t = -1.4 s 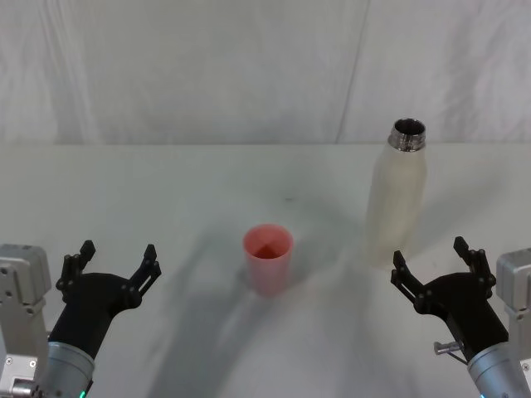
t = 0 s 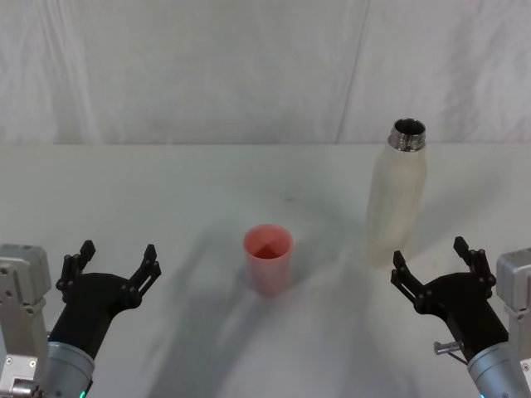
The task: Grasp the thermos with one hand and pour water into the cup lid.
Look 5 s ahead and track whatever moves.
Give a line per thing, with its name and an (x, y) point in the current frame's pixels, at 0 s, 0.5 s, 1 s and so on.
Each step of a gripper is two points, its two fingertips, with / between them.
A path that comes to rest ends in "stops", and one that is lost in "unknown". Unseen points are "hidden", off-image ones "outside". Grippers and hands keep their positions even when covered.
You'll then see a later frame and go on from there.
robot's right gripper: (398, 253)/(455, 242) (396, 248)/(452, 237) (396, 240)/(450, 232) (387, 229)/(439, 221) (386, 220)/(437, 212) (380, 214)/(430, 206) (377, 210)/(426, 201) (371, 204)/(419, 195) (368, 198)/(415, 188) (363, 193)/(410, 183) (360, 191)/(406, 181)

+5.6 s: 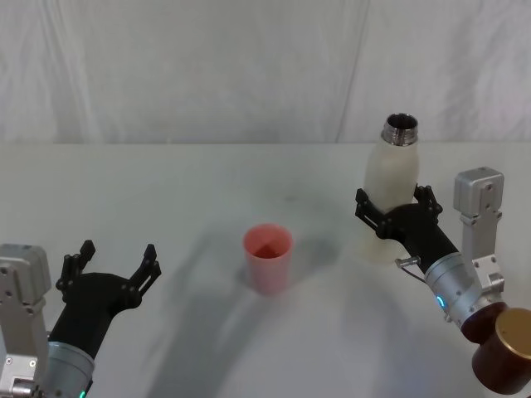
white thermos bottle: (389, 191) (390, 190) (391, 190) (394, 182) (386, 171) (376, 166) (367, 162) (362, 161) (349, 162) (340, 167) (337, 170)
robot's right gripper: (359, 191)/(405, 181) (361, 190)/(404, 181) (362, 190)/(406, 180) (365, 178)/(408, 167) (357, 171)/(400, 158) (344, 170)/(387, 152) (339, 170)/(382, 147) (334, 172)/(376, 142) (319, 176)/(359, 143) (309, 185)/(346, 147) (314, 185)/(348, 144)

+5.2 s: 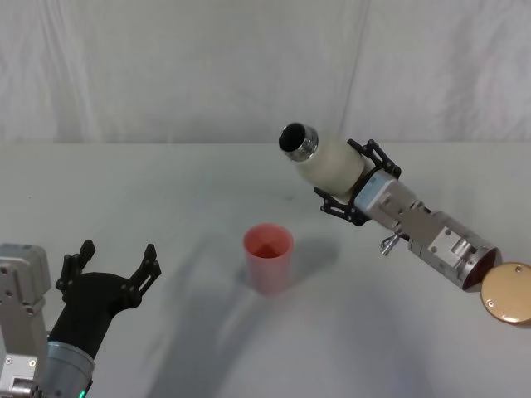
white thermos bottle: (338, 170) (339, 176) (340, 182) (341, 188) (341, 191) (343, 194) (344, 196) (346, 198) (347, 196) (348, 194) (349, 191)
robot's right gripper: (315, 189)/(347, 146) (316, 204)/(339, 159) (321, 209)/(339, 162) (324, 208)/(338, 161) (325, 211)/(336, 165) (326, 212)/(336, 166) (328, 216)/(338, 170) (332, 219)/(339, 173) (335, 216)/(341, 171) (337, 213)/(341, 168) (337, 211)/(341, 166)

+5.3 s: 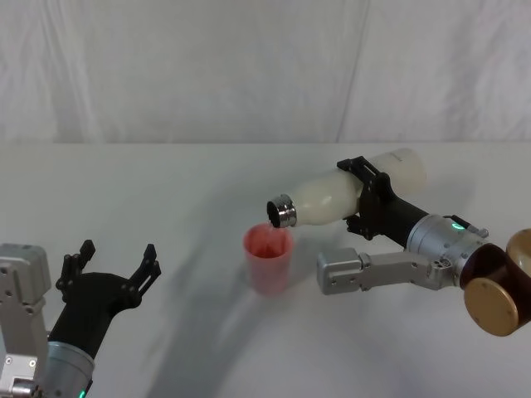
white thermos bottle: (349, 190) (349, 189) (349, 188) (349, 187) (350, 186) (350, 186) (349, 186) (346, 187) (342, 183) (346, 167) (370, 146)
robot's right gripper: (336, 211)/(340, 166) (336, 210)/(339, 165) (336, 210)/(339, 165) (337, 208)/(339, 164) (338, 208)/(340, 163) (339, 207)/(341, 163) (336, 207)/(340, 162) (330, 209)/(339, 163) (325, 204)/(338, 157) (324, 186)/(349, 139) (340, 157)/(381, 120)

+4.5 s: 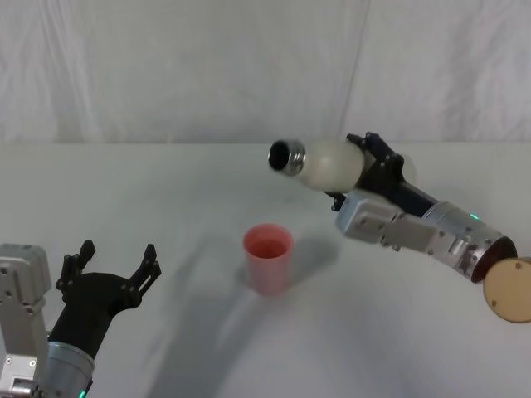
white thermos bottle: (346, 167) (370, 146) (395, 133) (405, 148) (406, 167) (403, 178) (399, 189) (397, 197) stops
robot's right gripper: (324, 186)/(349, 139) (340, 157)/(381, 120) (365, 142)/(412, 118) (376, 155)/(422, 137) (373, 175)/(418, 160) (368, 189)/(412, 175) (368, 194)/(411, 181) (369, 198)/(412, 185) stops

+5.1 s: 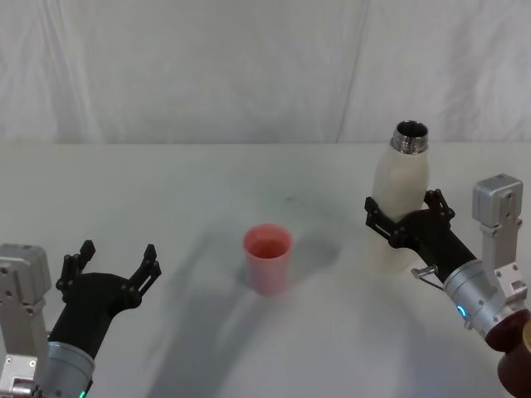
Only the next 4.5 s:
robot's right gripper: (368, 199)/(413, 185) (369, 199)/(414, 185) (370, 201)/(415, 188) (372, 202)/(418, 190) (375, 205)/(420, 193) (379, 210)/(425, 198) (387, 217)/(435, 205) (382, 232)/(431, 217) (363, 241)/(413, 225) (355, 244)/(405, 227)

